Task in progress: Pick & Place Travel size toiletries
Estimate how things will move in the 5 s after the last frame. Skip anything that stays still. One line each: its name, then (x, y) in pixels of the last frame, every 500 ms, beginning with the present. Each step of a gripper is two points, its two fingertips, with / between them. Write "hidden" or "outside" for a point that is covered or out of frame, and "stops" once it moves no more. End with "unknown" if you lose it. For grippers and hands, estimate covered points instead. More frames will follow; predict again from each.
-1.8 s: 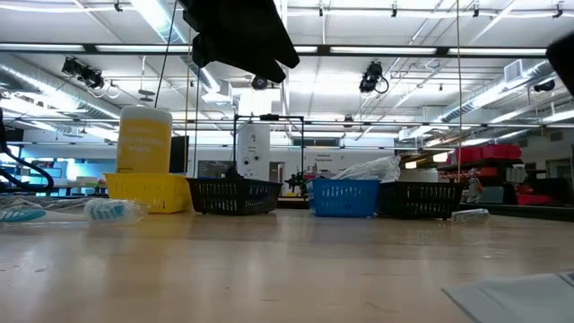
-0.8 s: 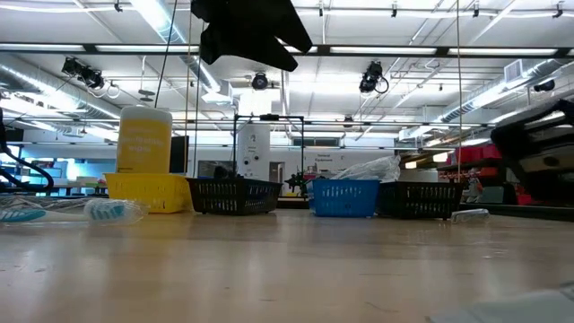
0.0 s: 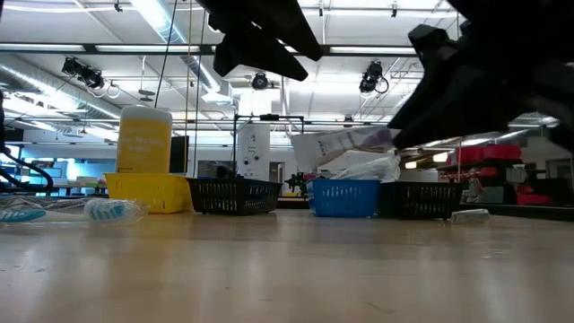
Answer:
white toiletry sachet: (345, 147) (317, 137) (303, 122) (289, 123) (275, 124) (230, 135) (163, 153) (158, 182) hidden hidden hidden
robot's left gripper: (305, 78)/(320, 59) (310, 89)/(319, 80) (294, 113)/(300, 110) (287, 119)/(288, 117) (282, 122)/(282, 121) (214, 140)/(215, 141) (154, 153)/(157, 154) (150, 183)/(157, 186) (188, 153)/(198, 157) (218, 143)/(228, 145) (219, 143)/(229, 144)
robot's right gripper: (397, 140)/(391, 134) (356, 132)/(354, 125) (340, 120)/(339, 113) (329, 106)/(328, 100) (326, 113)/(325, 103) (355, 155)/(355, 142) (354, 161)/(352, 150) (353, 174)/(348, 165) (358, 181)/(352, 172) (485, 188)/(463, 182) (477, 215)/(456, 207)

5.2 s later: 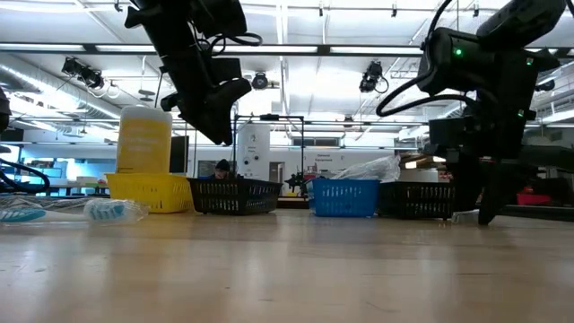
small clear plastic case: (470, 215) (462, 210) (350, 99) (340, 81) (336, 71) (337, 75) (337, 76) (313, 106) (262, 148) (235, 177) hidden
robot's left gripper: (220, 143)/(230, 143) (234, 140)/(244, 139) (302, 73)/(308, 62) (309, 57)/(315, 45) (317, 45)/(323, 31) (329, 68)/(334, 59) (331, 64)/(333, 60) (317, 87)/(319, 85) (256, 131)/(259, 131) (233, 169)/(237, 170) (233, 176)/(245, 178)
robot's right gripper: (485, 223)/(466, 217) (468, 216)/(465, 215) (347, 100)/(346, 101) (334, 74)/(333, 76) (330, 66)/(330, 67) (331, 71)/(331, 73) (333, 75)/(332, 77) (338, 92)/(336, 97) (359, 128)/(358, 132) stops

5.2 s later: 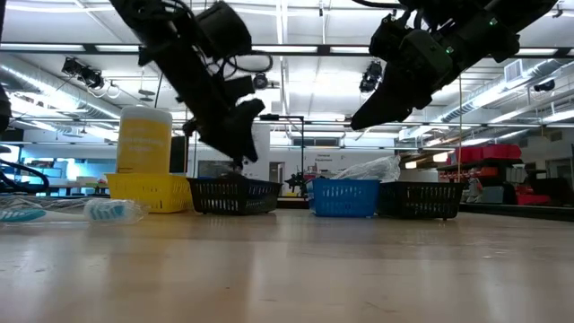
wrapped blue and white toothbrush: (56, 212) (56, 212) (56, 212) (61, 210) (147, 157) (275, 73) (301, 48) (300, 46) (300, 48) (309, 63) (333, 88)
robot's left gripper: (241, 161)/(255, 162) (218, 153)/(222, 140) (122, 185)/(116, 182) (94, 216)/(86, 216) (187, 176)/(187, 176) (304, 59)/(305, 58) (323, 23)/(324, 21) (326, 9)/(327, 7) (325, 13)/(326, 10) (318, 44)/(319, 42) (313, 56)/(315, 52)
robot's right gripper: (355, 122)/(353, 126) (355, 121)/(353, 126) (354, 121)/(353, 125) (354, 121)/(353, 125) (346, 108)/(345, 113) (341, 85)/(336, 94) (323, 40)/(318, 56) (300, 35)/(297, 50) (300, 39)/(298, 43) (302, 73)/(302, 76) (326, 78)/(326, 79)

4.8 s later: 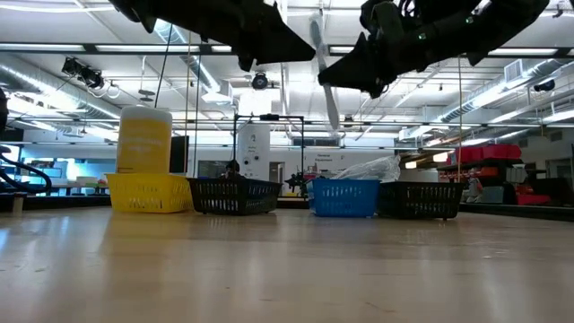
wrapped blue and white toothbrush: (326, 73) (345, 111) (367, 100) (368, 128) (361, 145) (359, 162) (361, 168) (364, 168) stops
robot's left gripper: (313, 55)/(314, 54) (310, 63)/(315, 56) (309, 66)/(313, 60) (308, 67)/(313, 61) (309, 68)/(313, 61) (305, 77)/(309, 71) (304, 79)/(308, 73) (304, 80)/(308, 73) (304, 79)/(308, 73) (295, 77)/(296, 77) (205, 6)/(205, 5)
robot's right gripper: (319, 80)/(319, 83) (341, 114)/(342, 115) (362, 104)/(364, 106) (366, 131)/(368, 134) (354, 153)/(357, 157) (353, 163)/(357, 167) (351, 162)/(355, 167) (372, 160)/(376, 166) (361, 151)/(363, 156) (370, 93)/(370, 95) (434, 37)/(434, 37)

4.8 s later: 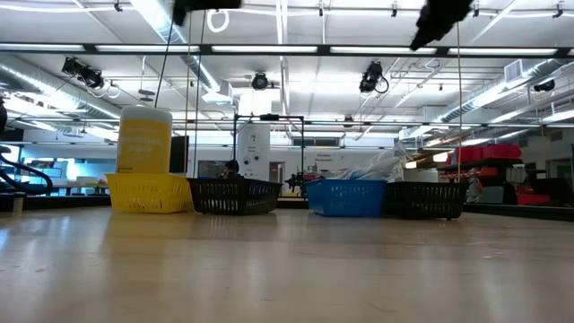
robot's left gripper: (249, 6)/(249, 6) (167, 9)/(167, 9) (144, 24)/(143, 23) (149, 47)/(149, 47) (150, 53)/(149, 51) stops
robot's right gripper: (409, 51)/(408, 52) (435, 49)/(435, 49) (455, 43)/(455, 43) (452, 72)/(452, 72) (445, 80)/(445, 81) stops

